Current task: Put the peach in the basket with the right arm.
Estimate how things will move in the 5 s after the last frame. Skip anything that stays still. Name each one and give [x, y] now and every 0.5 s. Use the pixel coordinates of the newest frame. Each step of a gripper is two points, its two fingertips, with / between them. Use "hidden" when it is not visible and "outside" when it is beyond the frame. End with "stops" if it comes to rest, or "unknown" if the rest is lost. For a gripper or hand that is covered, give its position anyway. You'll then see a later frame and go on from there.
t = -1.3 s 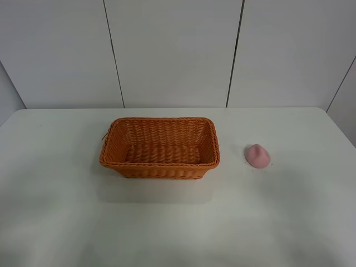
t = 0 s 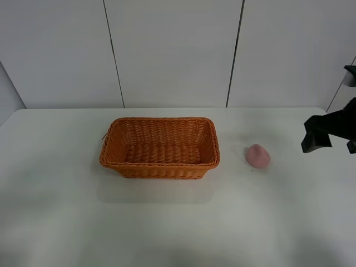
pink peach: [258, 156] [258, 156] [258, 156] [259, 155] [261, 153] [266, 111] [238, 99] [192, 116] [167, 142] [164, 152] [161, 150]
black gripper: [304, 152]/[352, 153] [268, 142]/[303, 142] [251, 145]/[282, 143] [252, 149]/[272, 147] [256, 153]/[263, 151] [262, 114]/[265, 112] [234, 101]/[237, 99] [189, 117]/[192, 115] [158, 141]/[174, 134] [159, 133]/[188, 123] [172, 101]/[205, 93]

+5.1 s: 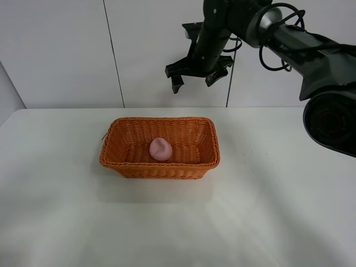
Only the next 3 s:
black gripper: [175, 93]/[209, 86] [244, 82]/[278, 80] [267, 84]/[305, 84] [280, 90]/[322, 90] [332, 160]/[351, 161] outside outside

